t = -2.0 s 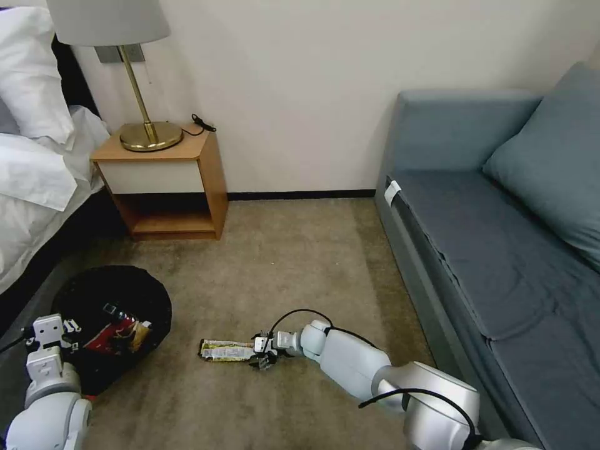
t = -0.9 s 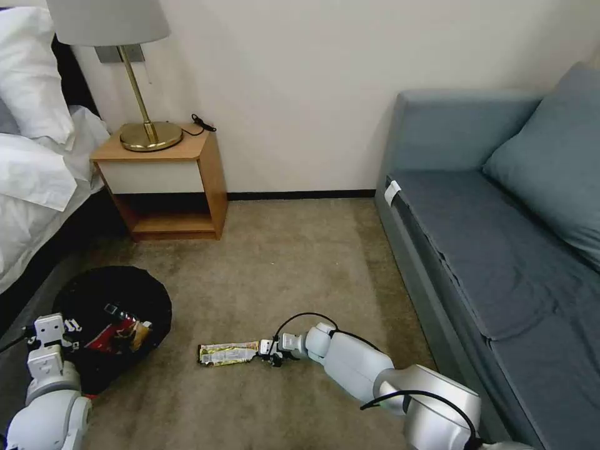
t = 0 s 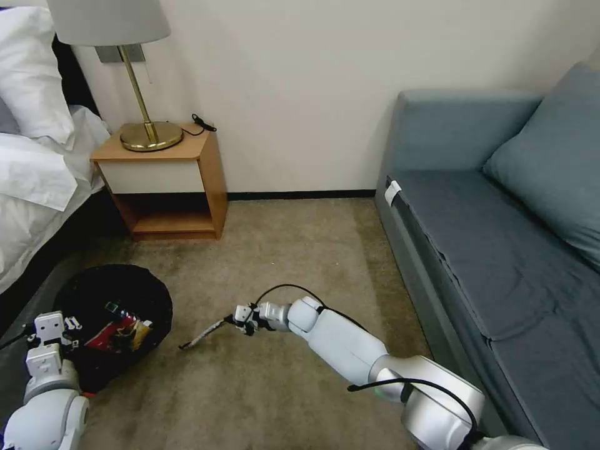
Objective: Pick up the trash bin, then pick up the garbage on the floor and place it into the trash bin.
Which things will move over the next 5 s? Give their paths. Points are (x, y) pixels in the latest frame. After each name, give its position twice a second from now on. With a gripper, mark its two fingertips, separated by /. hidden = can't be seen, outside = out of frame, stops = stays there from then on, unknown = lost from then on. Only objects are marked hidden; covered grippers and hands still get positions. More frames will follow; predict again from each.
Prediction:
trash bin with black liner: (112, 325) (108, 323) (105, 321) (106, 321) (109, 321) (112, 321) (112, 321) (118, 308) (126, 292) (122, 296) (122, 298)
yellow and silver snack wrapper: (206, 333) (212, 334) (218, 334) (220, 335) (220, 340) (216, 360) stops
robot's left gripper: (60, 309)/(62, 308) (63, 304)/(65, 304) (55, 300)/(57, 300) (55, 303)/(57, 303) (58, 304)/(61, 303) (61, 303)/(64, 303) (60, 303)/(63, 303) (57, 275)/(59, 274) (68, 280)/(70, 279) (61, 289)/(64, 288) (67, 283)/(69, 282)
robot's right gripper: (227, 319)/(227, 319) (253, 300)/(253, 300) (241, 293)/(240, 295) (235, 293)/(227, 312) (239, 291)/(226, 322) (231, 302)/(220, 335) (237, 325)/(233, 359) (226, 326)/(220, 360) (237, 329)/(232, 362) (236, 320)/(229, 353) (237, 320)/(231, 353)

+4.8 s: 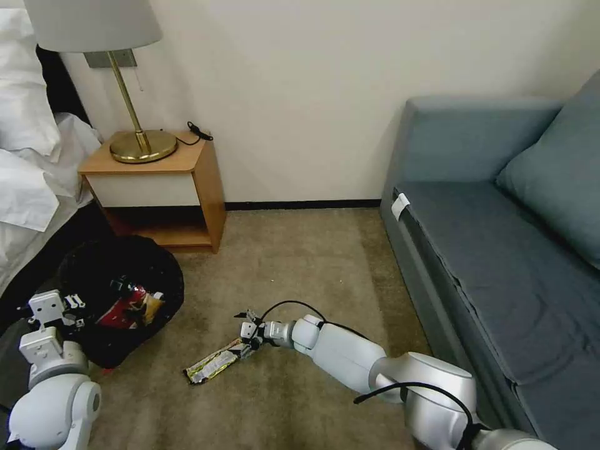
trash bin with black liner: (120, 299) (124, 296) (128, 294) (129, 293) (127, 291) (127, 293) (130, 295) (137, 296) stops
yellow and silver snack wrapper: (215, 362) (215, 362) (215, 362) (214, 366) (214, 375) (223, 384) (230, 389) (230, 389) (229, 389) (229, 388) (227, 366)
robot's left gripper: (63, 286)/(66, 285) (69, 281)/(71, 280) (72, 280)/(75, 280) (71, 278)/(74, 278) (70, 276)/(72, 275) (72, 276)/(75, 276) (73, 278)/(76, 278) (85, 278)/(87, 278) (89, 280)/(91, 279) stops
robot's right gripper: (237, 317)/(231, 350) (236, 324)/(231, 357) (235, 326)/(229, 360) (234, 327)/(229, 361) (234, 328)/(229, 362) (232, 334)/(226, 369) (225, 358)/(225, 395) (237, 366)/(240, 402) (248, 356)/(248, 390) (251, 364)/(251, 391) (251, 371)/(251, 382)

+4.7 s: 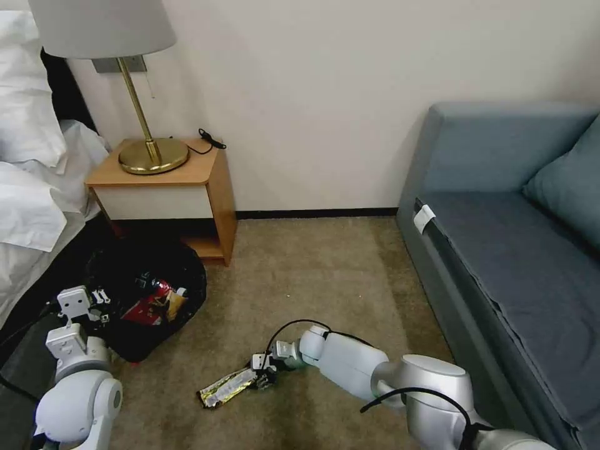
trash bin with black liner: (143, 297) (139, 298) (134, 298) (134, 299) (141, 298) (150, 294) (151, 293) (151, 296) (155, 299) (164, 321) (155, 332)
yellow and silver snack wrapper: (229, 387) (225, 353) (222, 318) (228, 271) (186, 233) (135, 249) (139, 266) (155, 275) (158, 294) (172, 321) (162, 332)
robot's left gripper: (90, 281)/(93, 280) (88, 281)/(90, 280) (78, 283)/(81, 283) (82, 282)/(84, 282) (85, 282)/(88, 281) (101, 277)/(103, 276) (102, 278)/(104, 278) (96, 281)/(98, 280) (101, 296)/(103, 295) (116, 332)/(117, 330) (85, 322)/(106, 311)
robot's right gripper: (251, 365)/(251, 387) (249, 370)/(249, 372) (230, 338)/(230, 338) (254, 264)/(254, 264) (233, 231)/(233, 231) (155, 263)/(155, 263) (168, 279)/(159, 288) (198, 267)/(179, 292) (270, 202)/(242, 215) (324, 199)/(295, 206) (327, 205)/(297, 211)

